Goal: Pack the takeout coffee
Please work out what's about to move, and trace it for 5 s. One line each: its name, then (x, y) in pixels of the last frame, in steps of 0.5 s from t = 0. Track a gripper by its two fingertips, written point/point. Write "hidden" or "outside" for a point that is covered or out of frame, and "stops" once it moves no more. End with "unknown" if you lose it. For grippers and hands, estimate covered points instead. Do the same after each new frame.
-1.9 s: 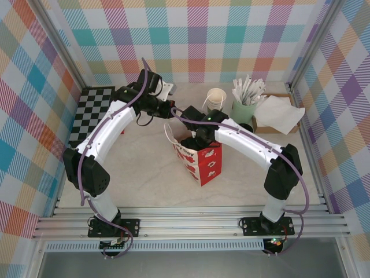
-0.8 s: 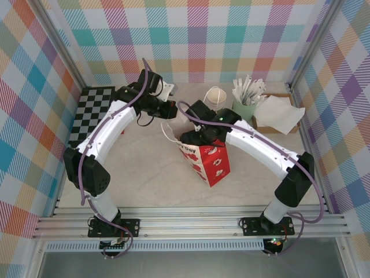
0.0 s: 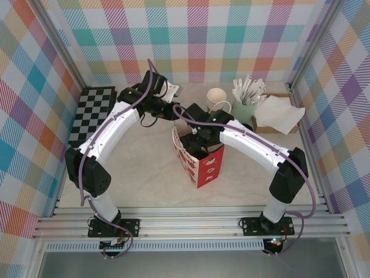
red and cream paper bag: (199, 150) (200, 148) (195, 143) (189, 138) (188, 135) (197, 136) stops
robot's left gripper: (180, 115)/(180, 115) (179, 114)/(179, 114) (176, 113)/(176, 113) (158, 116)/(158, 116) (159, 121)/(159, 121) (163, 129)/(166, 126) (141, 131)/(162, 122) (164, 127)/(174, 126) (169, 128)/(182, 126) (152, 124)/(173, 119) (148, 128)/(170, 122)
robot's right gripper: (186, 148)/(207, 141) (188, 142)/(209, 135) (201, 123)/(223, 118) (227, 109)/(249, 112) (226, 108)/(247, 113) (243, 97)/(258, 99) (250, 97)/(258, 97) (245, 73)/(252, 74) (231, 78)/(240, 78) (232, 83)/(238, 83) (236, 83)/(236, 83)

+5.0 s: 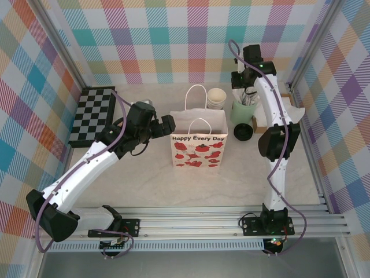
white wrapped straw: (239, 101) (240, 100) (240, 100) (239, 100) (239, 101) (239, 100) (241, 97) (237, 89) (224, 98) (211, 112) (199, 120)
robot's left gripper: (148, 128)/(170, 122) (148, 128)/(170, 122) (149, 128)/(170, 123) (149, 128)/(170, 122) (148, 128)/(169, 122) (148, 128)/(169, 122) (149, 129)/(170, 123) (152, 126)/(171, 118) (154, 125)/(173, 116) (162, 121)/(179, 112) (159, 123)/(175, 112)
robot's right gripper: (236, 83)/(236, 83) (243, 71)/(243, 71) (241, 82)/(244, 81) (235, 85)/(242, 84) (232, 84)/(237, 83) (235, 83)/(235, 83) (242, 74)/(243, 74) (253, 63)/(253, 63) (238, 79)/(238, 79) (211, 94)/(212, 94) (194, 105)/(194, 105)

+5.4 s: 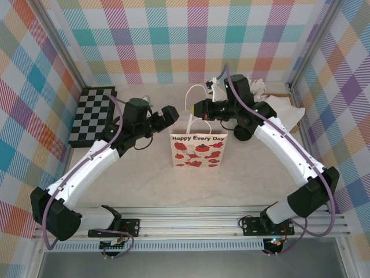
white wrapped straw: (189, 127) (199, 131) (202, 133) (202, 133) (202, 133) (202, 133) (202, 133) (202, 133) (202, 133) (202, 133) hidden
white paper napkin: (279, 114) (279, 114) (279, 114) (279, 114) (278, 114) (277, 111) (252, 90) (226, 93) (202, 102) (199, 105) (195, 115)
robot's left gripper: (159, 124)/(175, 114) (159, 124)/(175, 114) (148, 125)/(166, 116) (129, 129)/(147, 118) (129, 130)/(148, 119) (139, 124)/(159, 119) (177, 110)/(189, 124) (177, 94)/(190, 115) (190, 84)/(198, 104) (191, 99)/(191, 99) (190, 111)/(190, 111)
robot's right gripper: (191, 111)/(192, 111) (204, 115)/(217, 114) (277, 110)/(290, 127) (282, 124)/(289, 140) (281, 125)/(282, 127) (288, 115)/(289, 115) (269, 68)/(269, 68) (215, 78)/(215, 78) (203, 85)/(203, 85) (203, 114)/(218, 107) (199, 131)/(202, 126)

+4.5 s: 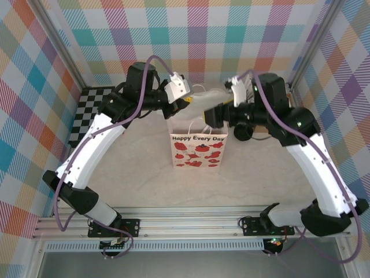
white paper napkin: (199, 105) (195, 115) (192, 124) (193, 127) (195, 125) (195, 122) (194, 121) (191, 123) stops
robot's left gripper: (191, 98)/(191, 98) (190, 111)/(190, 111) (187, 119)/(187, 119) (189, 123)/(189, 123) (190, 123)/(190, 123) (190, 117)/(189, 121) (176, 89)/(180, 112) (145, 90)/(166, 92) (137, 106)/(158, 103) (144, 109)/(164, 107) (145, 112)/(164, 107)
robot's right gripper: (203, 113)/(218, 106) (199, 131)/(202, 126) (200, 132)/(202, 129) (212, 124)/(219, 108) (199, 116)/(200, 115) (203, 117)/(203, 117) (204, 118)/(205, 118) (194, 128)/(194, 128) (198, 128)/(199, 128) (200, 131)/(200, 130) (204, 117)/(219, 102)

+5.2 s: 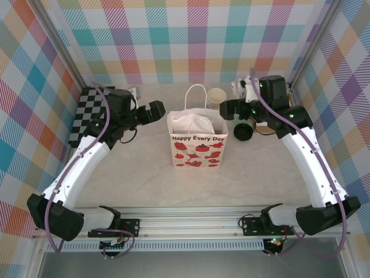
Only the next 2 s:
robot's left gripper: (144, 114)/(162, 108) (98, 134)/(120, 125) (94, 156)/(114, 148) (116, 141)/(135, 138) (117, 140)/(136, 138)
robot's right gripper: (221, 107)/(242, 103) (264, 127)/(285, 137) (251, 143)/(270, 149) (247, 133)/(266, 135) (244, 133)/(263, 133)

